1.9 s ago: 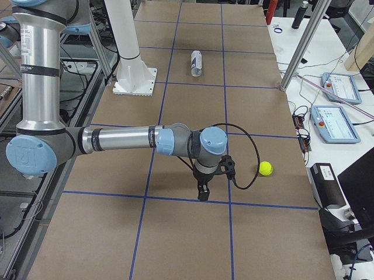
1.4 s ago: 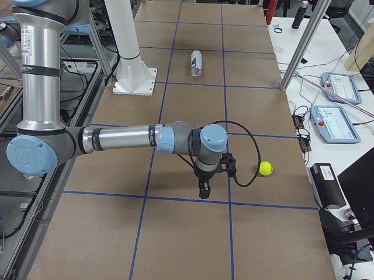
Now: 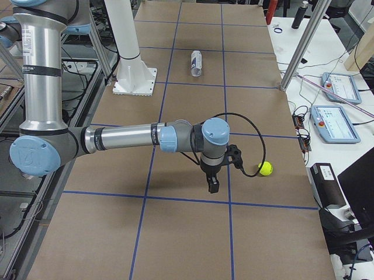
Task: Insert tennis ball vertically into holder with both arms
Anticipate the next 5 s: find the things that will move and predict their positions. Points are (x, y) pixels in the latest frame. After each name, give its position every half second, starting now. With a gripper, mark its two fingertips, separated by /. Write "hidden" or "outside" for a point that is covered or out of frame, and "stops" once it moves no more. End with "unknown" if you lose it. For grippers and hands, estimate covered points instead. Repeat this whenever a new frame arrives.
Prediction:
robot's left gripper: outside outside (240, 14)/(231, 18) (228, 39)/(216, 42) (214, 56)/(202, 56) (205, 64)/(193, 65) (201, 67)/(189, 67) (200, 69)/(188, 69) (198, 72)/(186, 72) stops

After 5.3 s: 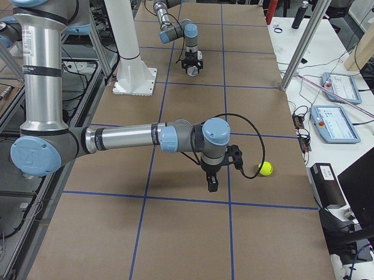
clear tennis ball can: (195, 63) (196, 62) (198, 60) (202, 58) (205, 56) (210, 54) (215, 59) (219, 64) stops
robot's left gripper: (198, 74)/(187, 73) (198, 74)/(188, 74) (202, 67)/(191, 68) (207, 58)/(195, 60) (210, 51)/(198, 54) (219, 45)/(208, 48) (229, 49)/(219, 52) (229, 54)/(220, 58) stops
robot's right gripper: (207, 169)/(211, 189) (207, 169)/(211, 189) (207, 168)/(211, 188) (207, 169)/(211, 188) (207, 169)/(212, 188) (210, 166)/(215, 185) (215, 155)/(218, 174) (213, 134)/(213, 151) (204, 123)/(202, 137) (191, 120)/(188, 132) (183, 123)/(181, 136)

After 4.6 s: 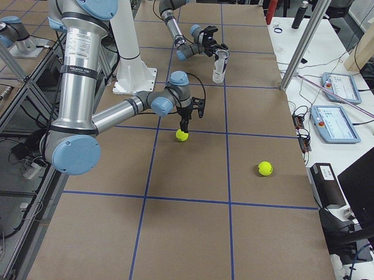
clear tennis ball can: (220, 66) (219, 66) (219, 67) (217, 68) (214, 70) stops
yellow tennis ball: (182, 135) (182, 135) (183, 134) (190, 124) (197, 114) (204, 97) (213, 74) (220, 52) (220, 49) (220, 47) (218, 52)
robot's left gripper: (228, 56)/(219, 59) (228, 56)/(219, 59) (228, 56)/(218, 60) (226, 56)/(217, 59) (223, 60)/(213, 63) stops
robot's right gripper: (189, 120)/(186, 133) (183, 125)/(181, 137) (182, 131)/(180, 142) (182, 130)/(181, 139) (191, 118)/(190, 127) (208, 88)/(206, 96) (214, 66)/(212, 74) (220, 50)/(217, 58) (222, 43)/(220, 50) (220, 45)/(217, 52) (219, 43)/(216, 52)

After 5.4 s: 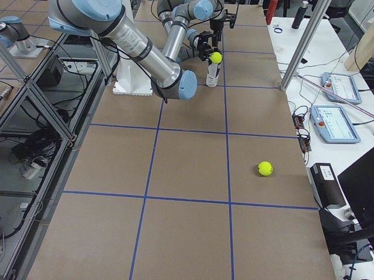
yellow tennis ball: (216, 58) (213, 70) (211, 81) stops
yellow tennis ball: (265, 169) (265, 169) (265, 169) (265, 169) (265, 169) (266, 168) (267, 166) (268, 164) (261, 146) (247, 110) (232, 75)
robot's right gripper: (219, 43)/(216, 52) (227, 51)/(226, 61) (243, 78)/(246, 89) (252, 113)/(258, 126) (260, 143)/(267, 158) (261, 160)/(269, 174) (260, 163)/(269, 175) (261, 167)/(267, 176) (265, 146)/(270, 155) (256, 105)/(257, 115) (233, 70)/(231, 79)

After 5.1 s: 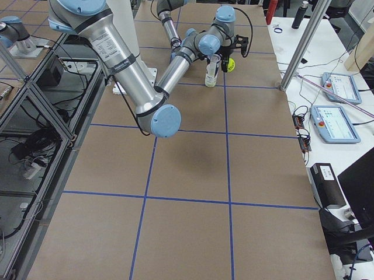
yellow tennis ball: (228, 65) (223, 62) (218, 60) (214, 60) (212, 71) stops
robot's left gripper: (222, 60)/(210, 63) (222, 60)/(210, 63) (222, 60)/(210, 63) (221, 60)/(210, 63) (222, 60)/(210, 63) (222, 57)/(210, 60) (225, 50)/(213, 54) (233, 40)/(222, 45) (243, 24)/(233, 30) (248, 5)/(240, 10) outside
robot's right gripper: (227, 63)/(226, 72) (217, 46)/(214, 54) (216, 43)/(214, 51) (217, 41)/(213, 51) (217, 41)/(213, 51) (220, 45)/(218, 56) (236, 61)/(237, 73) (246, 99)/(251, 113) (246, 146)/(254, 163) (233, 176)/(237, 195) (228, 180)/(232, 200)

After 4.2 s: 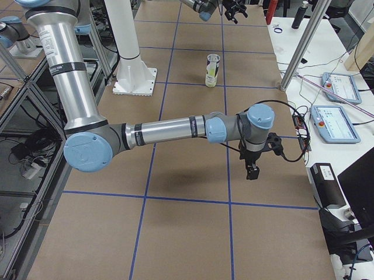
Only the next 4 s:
robot's left gripper: (246, 18)/(237, 24) outside/(241, 3) outside outside outside stops
robot's right gripper: (242, 159)/(249, 177) (230, 179)/(234, 199) (228, 180)/(232, 200) (227, 181)/(230, 201) (226, 181)/(230, 201) (226, 181)/(229, 202) (223, 184)/(226, 205) stops

